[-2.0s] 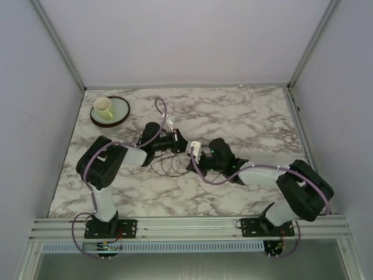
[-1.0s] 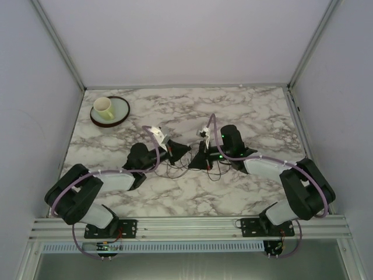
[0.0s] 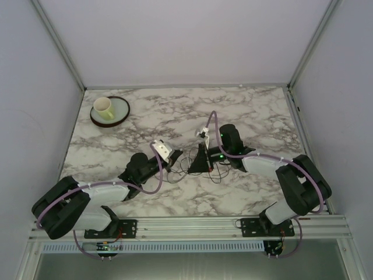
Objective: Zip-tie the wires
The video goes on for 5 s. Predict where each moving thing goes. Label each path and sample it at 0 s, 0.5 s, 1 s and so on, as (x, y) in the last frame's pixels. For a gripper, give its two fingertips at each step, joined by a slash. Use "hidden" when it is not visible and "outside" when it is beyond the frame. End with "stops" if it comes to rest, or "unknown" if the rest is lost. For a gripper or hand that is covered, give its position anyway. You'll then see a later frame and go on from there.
robot's left gripper: (183, 151)/(183, 151) (185, 154)/(185, 154) (186, 155)/(187, 156) (187, 157)/(188, 157) (188, 157)/(188, 157) (187, 156)/(187, 156) (187, 156)/(187, 156) (187, 156)/(187, 156) (188, 156)/(188, 156) (188, 157)/(188, 157) (189, 159)/(190, 159)

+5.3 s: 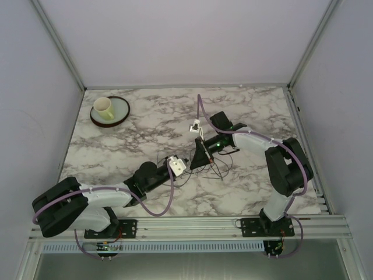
robot's left gripper: (190, 160)/(190, 160) (191, 160)/(191, 161) (191, 161)/(191, 161) (190, 160)/(192, 163) (186, 161)/(192, 171) (163, 143)/(176, 148) (170, 144)/(178, 145) (182, 144)/(186, 145) (189, 146)/(192, 147) (192, 148)/(194, 149) (193, 149)/(193, 149)

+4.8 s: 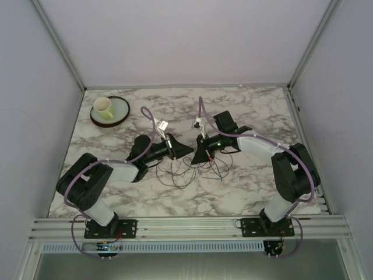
bundle of thin dark wires: (194, 170) (193, 170) (192, 170) (190, 168) (189, 168) stops
white zip tie: (191, 157) (192, 157) (190, 157) (187, 154) stops
robot's left gripper: (193, 149)/(194, 149) (192, 148)/(192, 148) (190, 147)/(190, 147) (185, 144)/(185, 144) (181, 146)/(181, 146) (182, 146)/(182, 146) (183, 146)/(183, 146) (183, 144)/(183, 144) stops
robot's right gripper: (192, 163)/(192, 162) (193, 161)/(194, 159) (196, 157)/(204, 145) (193, 153)/(201, 145) (185, 152)/(192, 147) (182, 151)/(187, 147) (181, 150)/(184, 147) (181, 148)/(183, 146) (183, 146)/(183, 146) (184, 147)/(185, 147) (185, 150)/(185, 149)

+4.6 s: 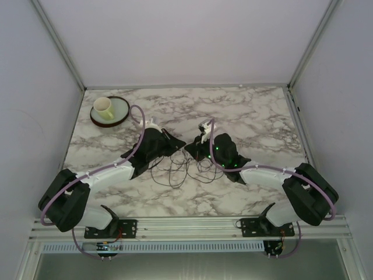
bundle of thin dark wires: (188, 167) (186, 169) (186, 169) (186, 169) (186, 169) (185, 168) (184, 167) (180, 158) (175, 150) (174, 149) (176, 148)
white zip tie: (186, 152) (185, 153) (186, 154) (188, 155) (188, 155) (188, 152) (187, 150) (183, 142) (179, 135) (175, 133) (171, 131)
robot's left gripper: (185, 142)/(185, 142) (183, 141)/(183, 140) (181, 129)/(182, 128) (180, 142)/(184, 139) (186, 150)/(191, 147) (190, 151)/(191, 151) (187, 139)/(187, 139) (182, 124)/(182, 124) (176, 123)/(176, 123) (173, 123)/(173, 123) (161, 116)/(161, 115)
robot's right gripper: (184, 147)/(185, 147) (185, 151)/(185, 150) (188, 160)/(189, 159) (189, 157)/(190, 156) (188, 155)/(189, 154) (189, 155)/(189, 154) (188, 153)/(189, 153) (186, 161)/(191, 158) (187, 162)/(197, 153) (181, 165)/(184, 160) (195, 153)/(195, 152)

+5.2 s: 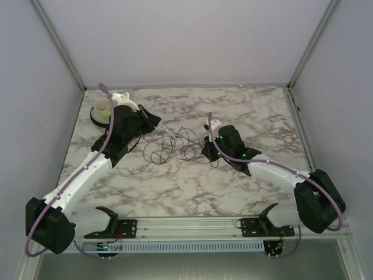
bundle of thin dark wires: (178, 148) (179, 144) (171, 144) (168, 141) (169, 143) (170, 147) (171, 151) (173, 153) (175, 157) (176, 158) (176, 155)
white zip tie: (168, 130) (166, 125) (162, 127) (163, 123) (165, 125) (167, 127) (169, 128) (172, 130) (174, 131) stops
robot's left gripper: (159, 118)/(159, 117) (156, 112)/(157, 112) (156, 112)/(156, 112) (158, 109)/(158, 108) (161, 111)/(162, 111) (165, 112)/(165, 112) (168, 113)/(168, 113) (170, 115)/(170, 115) (172, 116)/(172, 116) stops
robot's right gripper: (202, 151)/(203, 151) (209, 148)/(210, 148) (205, 146)/(213, 143) (202, 127)/(209, 123) (181, 113)/(187, 108) (177, 124)/(184, 115) (172, 134)/(175, 120) (166, 136)/(167, 123) (167, 142)/(166, 130) (164, 138)/(164, 131) (168, 139)/(169, 130)

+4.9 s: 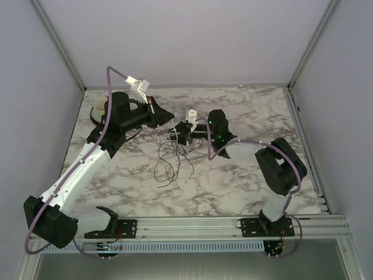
bundle of thin dark wires: (176, 156) (177, 149) (182, 142) (182, 138) (181, 139) (181, 142) (181, 144) (181, 145) (180, 146) (182, 145) (186, 145)
white zip tie: (175, 130) (176, 127) (183, 117) (184, 114) (182, 116) (181, 120) (180, 123) (180, 123) (180, 123) (179, 124) (178, 126)
robot's left gripper: (173, 115)/(174, 115) (176, 113)/(176, 113) (185, 103)/(185, 103) (186, 100)/(186, 100) (184, 101)/(184, 101) (184, 107)/(184, 107) (184, 111)/(184, 112) stops
robot's right gripper: (166, 138)/(167, 132) (182, 128)/(190, 115) (200, 139)/(209, 127) (203, 137)/(209, 127) (201, 134)/(207, 124) (196, 122)/(200, 110) (190, 123)/(191, 113) (181, 124)/(182, 117) (184, 125)/(184, 124) (193, 125)/(193, 124) (198, 120)/(198, 119)

